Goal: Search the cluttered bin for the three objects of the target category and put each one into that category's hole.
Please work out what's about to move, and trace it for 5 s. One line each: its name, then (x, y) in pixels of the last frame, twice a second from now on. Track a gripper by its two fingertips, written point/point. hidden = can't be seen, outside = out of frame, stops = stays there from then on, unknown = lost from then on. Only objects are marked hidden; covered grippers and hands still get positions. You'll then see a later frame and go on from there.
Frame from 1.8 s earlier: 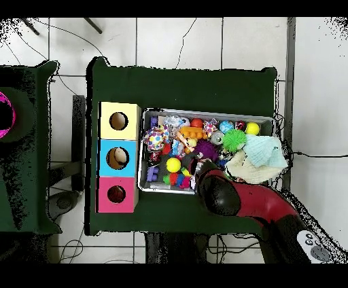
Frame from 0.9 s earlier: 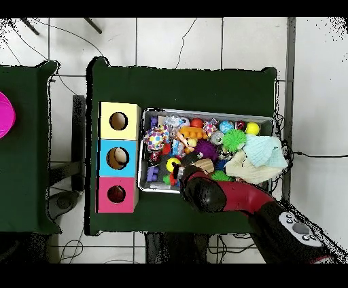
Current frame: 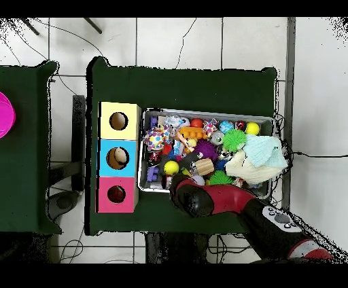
yellow ball: (171, 168) (172, 169) (173, 165) (176, 160) (177, 157) (177, 157) (178, 156) stops
multicolored caterpillar toy: (178, 181) (178, 181) (178, 180) (177, 177) (175, 174) stops
gripper: (165, 173)/(174, 173) (166, 175)/(175, 175) (167, 177)/(176, 177) (171, 166)/(180, 166) (173, 161)/(182, 161) stops

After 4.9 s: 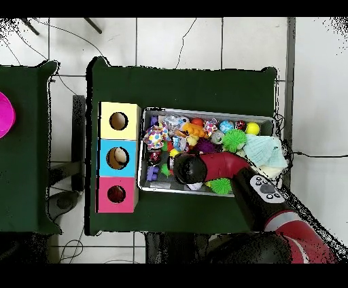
blonde doll keychain: (189, 140) (189, 140) (190, 139) (191, 138) (192, 136) (192, 136) (193, 135) (194, 135) (195, 133) stops
yellow ball: (177, 154) (177, 154) (176, 153) (176, 153) (179, 152) (179, 151) (181, 150) (182, 150) (188, 147) (195, 143) (198, 141)
orange bumpy toy: (194, 130) (194, 130) (196, 128) (197, 127) (198, 127) (199, 127) (200, 126) (201, 125) (203, 124) stops
multicolored caterpillar toy: (175, 172) (175, 172) (175, 171) (175, 169) (176, 166) stops
gripper: (173, 160)/(182, 159) (173, 160)/(182, 159) (173, 158)/(183, 158) (174, 157)/(183, 157) (176, 152)/(185, 151) (176, 150)/(185, 149) (176, 149)/(185, 148) (180, 148)/(185, 148) (187, 148)/(192, 147) (193, 143)/(198, 142) (196, 140)/(201, 140)

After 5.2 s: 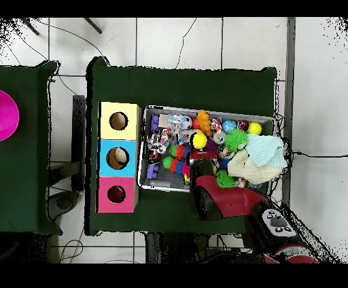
blonde doll keychain: (197, 135) (197, 135) (197, 135) (197, 135) (195, 136) (191, 137) (190, 136) stops
yellow ball: (199, 141) (201, 130) (201, 130) (201, 130) (214, 139) (220, 141) stops
gripper: (199, 140)/(204, 140) (203, 141)/(208, 141) (198, 139)/(209, 140) (193, 140)/(203, 140) (184, 148)/(194, 148) (180, 147)/(188, 148) (180, 144)/(185, 144) (177, 142)/(177, 142) (174, 145)/(174, 145) (177, 152)/(177, 152) (173, 151)/(183, 151)

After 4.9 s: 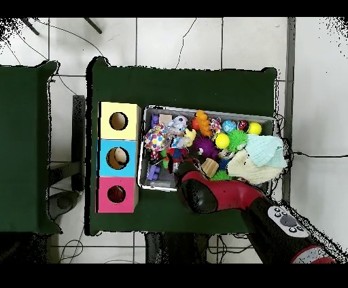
gripper: (176, 153)/(180, 153) (173, 150)/(183, 151) (172, 150)/(182, 151) (177, 152)/(187, 153) (187, 150)/(197, 152) (186, 138)/(196, 139) (181, 133)/(191, 134) (180, 131)/(189, 132) (180, 129)/(189, 130) (190, 128)/(200, 129) (201, 126)/(211, 128)

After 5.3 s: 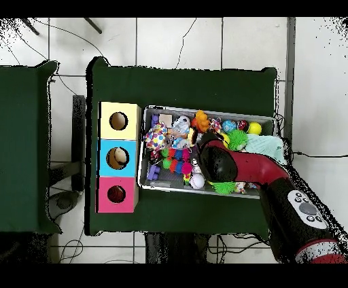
blonde doll keychain: (191, 136) (192, 137) (192, 138) (191, 138) (189, 138) (188, 139) (186, 140) (187, 141) (189, 142) (191, 143) (193, 143)
gripper: (199, 127)/(209, 129) (197, 128)/(207, 130) (192, 128)/(201, 130) (185, 128)/(194, 130) (179, 127)/(188, 129) (178, 128)/(187, 129) (176, 132)/(185, 132) (179, 137)/(188, 136) (186, 140)/(196, 138) (189, 140)/(199, 138) (193, 140)/(203, 139)

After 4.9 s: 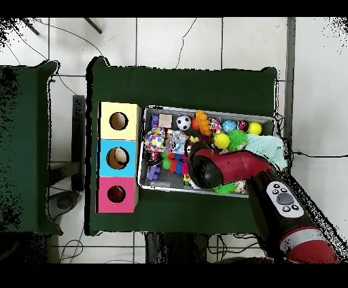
blonde doll keychain: (192, 143) (194, 143) (195, 143) (195, 144) (192, 145) (187, 159) (177, 173) (156, 186) (122, 196) (110, 206) (113, 199)
gripper: (192, 139)/(202, 138) (193, 139)/(202, 138) (195, 136)/(199, 136) (197, 135)/(197, 135) (195, 139)/(195, 139) (192, 153)/(192, 153) (182, 163)/(183, 163) (160, 173)/(161, 173) (128, 187)/(128, 187) (117, 199)/(117, 199) (118, 191)/(119, 191)

